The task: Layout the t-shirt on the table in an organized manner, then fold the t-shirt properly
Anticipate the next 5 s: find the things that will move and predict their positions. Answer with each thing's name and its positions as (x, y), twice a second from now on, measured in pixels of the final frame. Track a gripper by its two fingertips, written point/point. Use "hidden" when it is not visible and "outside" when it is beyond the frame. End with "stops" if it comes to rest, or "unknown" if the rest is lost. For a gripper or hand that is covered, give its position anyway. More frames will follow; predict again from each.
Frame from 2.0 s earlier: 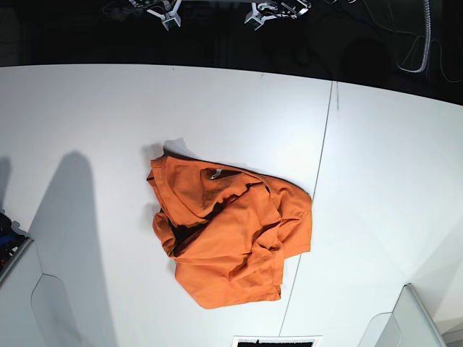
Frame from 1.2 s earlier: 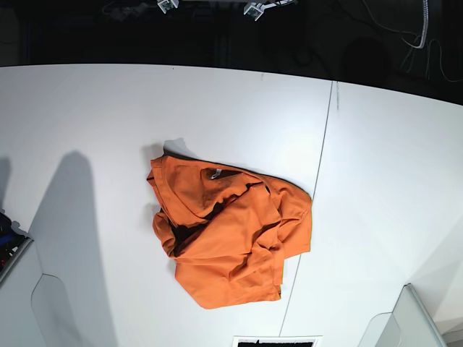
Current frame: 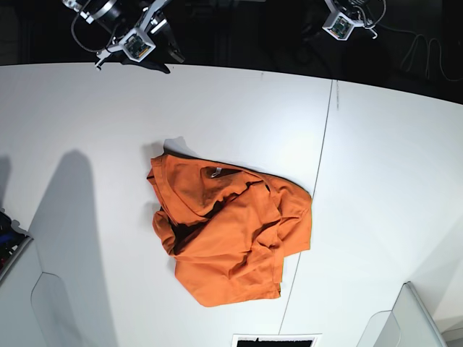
orange t-shirt: (229, 228) (229, 228) (229, 228) (229, 229) (228, 233) (214, 239) (160, 222) (127, 209) (123, 207) stops
robot's left gripper: (299, 40)/(292, 35) (322, 61)/(315, 55) (322, 56)/(316, 50) (322, 57)/(315, 52) (323, 56)/(316, 50) (349, 58)/(342, 53) (356, 64)/(349, 59) (380, 108)/(373, 103) (318, 190)/(309, 179) (225, 190)/(209, 166) (192, 187)/(176, 162)
robot's right gripper: (182, 59)/(170, 69) (198, 144)/(186, 154) (246, 174)/(234, 195) (238, 185)/(234, 191) (241, 209)/(240, 209) (225, 253)/(224, 253) (53, 248)/(52, 248) (29, 204)/(29, 204) (50, 154)/(49, 154) (61, 146)/(61, 146) (46, 150)/(39, 149)

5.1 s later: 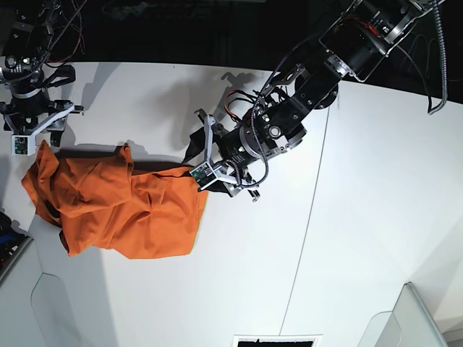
orange t-shirt: (122, 207) (122, 207) (122, 207) (122, 207) (122, 207) (121, 207) (123, 206) (154, 203) (145, 232) (153, 212) (156, 230)
robot's left gripper: (192, 187)/(176, 162) (194, 182)/(178, 158) (195, 182)/(178, 157) (197, 179)/(181, 155) (200, 187)/(183, 163) (194, 200)/(175, 175) (187, 185)/(186, 183) (288, 261)/(287, 259) (347, 286)/(345, 285) (346, 258)/(344, 256) (349, 278)/(348, 277)
robot's right gripper: (51, 152)/(31, 149) (38, 163)/(17, 159) (54, 168)/(34, 164) (62, 167)/(42, 164) (60, 168)/(59, 168) (62, 165)/(60, 165) (63, 166)/(61, 166) (25, 204)/(24, 204) outside outside outside

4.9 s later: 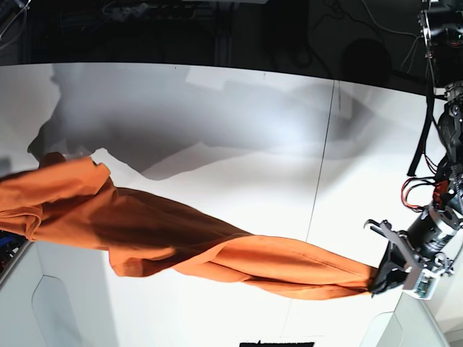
orange t-shirt: (155, 233) (160, 214) (162, 206) (162, 206) (162, 206) (162, 206) (162, 206) (157, 197) (143, 190) stops
robot's left gripper: (371, 295)/(369, 294) (314, 231)/(295, 219) (310, 228)/(290, 214) (289, 222)/(269, 204) (278, 218)/(264, 207) (254, 209)/(241, 196) (253, 210)/(253, 209) (280, 181)/(280, 180) (290, 224)/(289, 224) (280, 204)/(266, 186) (225, 212)/(209, 195)
robot's right gripper: outside (43, 212)/(21, 206) (64, 170)/(42, 166) (91, 190)/(67, 185) (89, 190)/(88, 190) (91, 189)/(91, 189) (92, 187)/(91, 187) (77, 162)/(76, 162) (33, 234)/(32, 234) (51, 208)/(32, 203) (62, 174)/(43, 169)

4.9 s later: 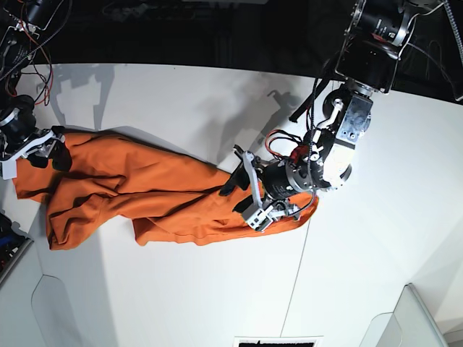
orange t-shirt: (143, 194) (143, 194) (143, 194) (146, 194) (152, 194) (161, 189) (165, 187) (164, 187) (158, 192) (146, 213) (146, 210)
robot's left gripper: (232, 210)/(216, 193) (216, 198)/(201, 180) (207, 193)/(191, 173) (205, 190)/(203, 187) (241, 234)/(239, 232) (235, 232)/(232, 228) (259, 237)/(243, 220) (289, 236)/(270, 219) (286, 207)/(286, 206) (298, 201)/(292, 195) (303, 201)/(291, 188)
robot's right gripper: (63, 175)/(43, 170) (49, 157)/(30, 148) (46, 136)/(28, 126) (57, 147)/(57, 146) (38, 136)/(37, 136) (10, 116)/(7, 116) (10, 172)/outside (88, 197)/(70, 191) (80, 248)/(79, 247) (64, 251)/(40, 244) (28, 171)/(7, 160)

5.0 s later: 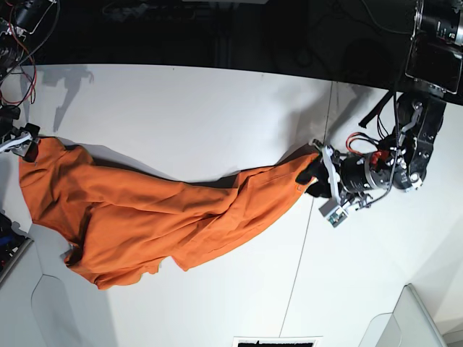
orange t-shirt: (146, 210) (145, 211) (146, 211) (146, 203) (145, 191) (145, 190) (149, 194) (159, 206) (169, 218) (184, 213) (176, 208)
robot's left gripper: (303, 201)/(291, 188) (284, 183)/(269, 168) (281, 174)/(280, 173) (321, 189)/(320, 188) (328, 189)/(315, 180) (347, 191)/(334, 184) (338, 162)/(321, 149) (307, 172)/(304, 171) (363, 227)/(361, 226) (375, 258)/(373, 256) (331, 240)/(315, 230)
robot's right gripper: (28, 171)/(7, 160) (32, 155)/(13, 144) (39, 161)/(25, 151) (20, 148)/(19, 147) (5, 159)/outside outside (6, 123)/outside (27, 148)/(23, 145) outside outside (10, 198)/(9, 197)

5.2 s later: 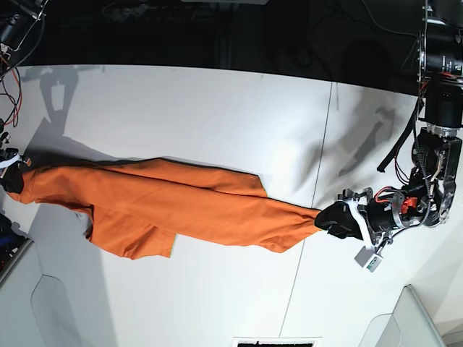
orange t-shirt: (166, 205) (166, 205) (166, 202) (169, 186) (175, 174) (179, 171) (184, 166) stops
robot's left gripper: (327, 233)/(311, 224) (287, 191)/(271, 179) (251, 184)/(242, 179) (247, 151)/(246, 150) (246, 144)/(246, 142) (270, 173)/(270, 173) (285, 176)/(278, 169) (265, 162)/(257, 141) (294, 142)/(284, 124) (296, 113)/(286, 97) (316, 136)/(303, 122)
robot's right gripper: (13, 194)/(13, 194) (20, 188)/(19, 188) (27, 187)/(26, 187) (26, 187)/(25, 187) (26, 187)/(25, 187) (25, 188)/(25, 188) (33, 194)/(26, 191) (33, 191)/(25, 189) (32, 193)/(24, 190) (31, 196)/(23, 194) (130, 180)/(130, 181)

